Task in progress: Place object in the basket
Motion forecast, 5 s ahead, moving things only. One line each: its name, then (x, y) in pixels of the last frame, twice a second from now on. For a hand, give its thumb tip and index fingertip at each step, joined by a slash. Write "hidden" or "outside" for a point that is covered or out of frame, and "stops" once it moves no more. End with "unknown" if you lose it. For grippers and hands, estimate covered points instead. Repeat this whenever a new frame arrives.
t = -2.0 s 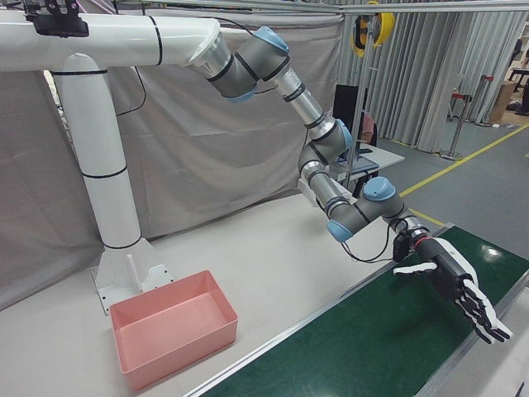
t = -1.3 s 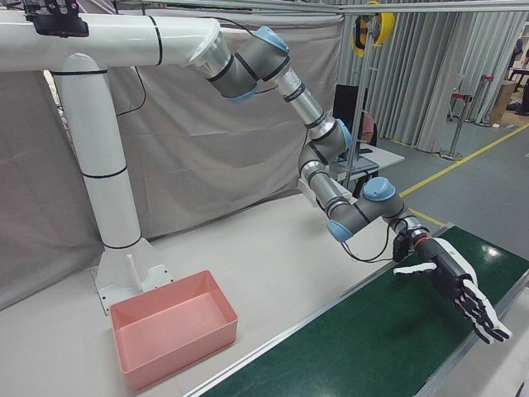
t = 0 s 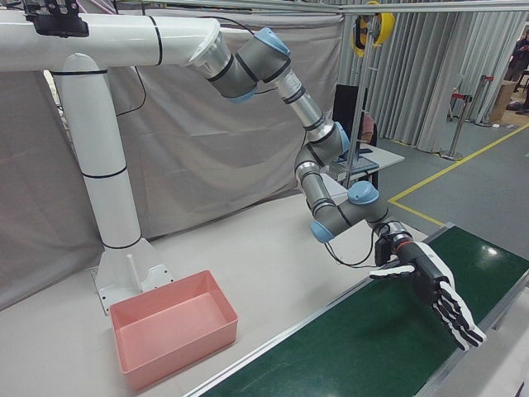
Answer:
five-fingered robot hand: (370, 275)/(484, 338) (370, 274)/(485, 337) (369, 274)/(484, 338) (366, 276)/(480, 340) (365, 277)/(478, 343) (365, 277)/(478, 343) (365, 276)/(479, 343) (365, 276)/(480, 343) (364, 274)/(480, 342) (363, 272)/(479, 339) (361, 270)/(479, 336)

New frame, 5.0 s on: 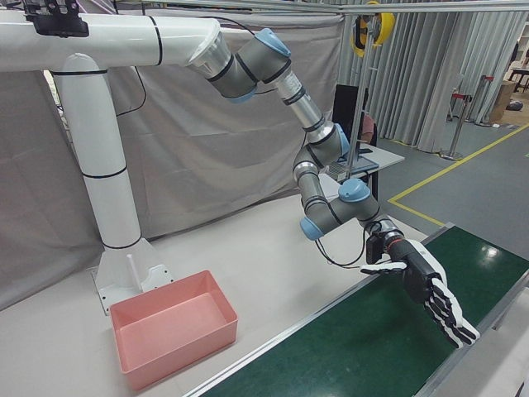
five-fingered robot hand: (361, 270)/(479, 336) (361, 269)/(479, 335) (361, 269)/(479, 335) (360, 267)/(478, 334) (360, 266)/(478, 333) (359, 265)/(477, 331) (358, 263)/(476, 329) (357, 262)/(475, 328) (354, 264)/(471, 330) (351, 265)/(468, 333) (350, 270)/(466, 336)

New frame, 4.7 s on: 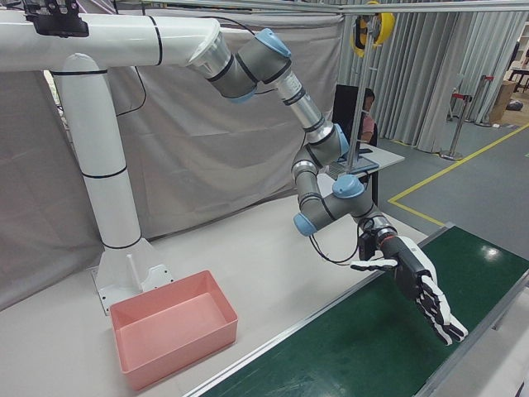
white paper cup: hidden hidden (301, 395) (313, 395) (324, 393) (334, 389) (344, 382) (354, 374) (363, 366) (372, 359) (381, 352)
five-fingered robot hand: (350, 265)/(467, 333) (350, 272)/(465, 337) (352, 278)/(467, 342) (354, 284)/(471, 349) (354, 291)/(472, 355) (355, 298)/(474, 361) (356, 304)/(474, 367) (356, 310)/(474, 374) (356, 312)/(474, 378) stops

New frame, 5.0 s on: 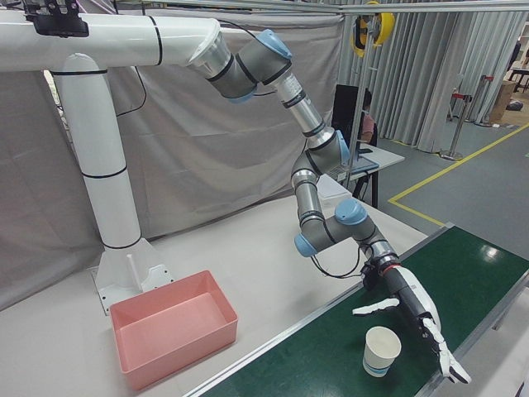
white paper cup: (381, 352) (388, 345) (394, 339) (391, 330) (377, 317) (363, 304) (322, 293) (250, 284) (209, 286) (203, 303) (197, 319)
five-fingered robot hand: (353, 312)/(470, 380) (354, 313)/(467, 382) (355, 315)/(464, 384) (350, 312)/(447, 376) (340, 303)/(416, 358) (330, 294)/(386, 340) (293, 284)/(330, 325) (225, 273)/(247, 314) (183, 266)/(195, 311) (170, 263)/(178, 316) (156, 260)/(161, 322)

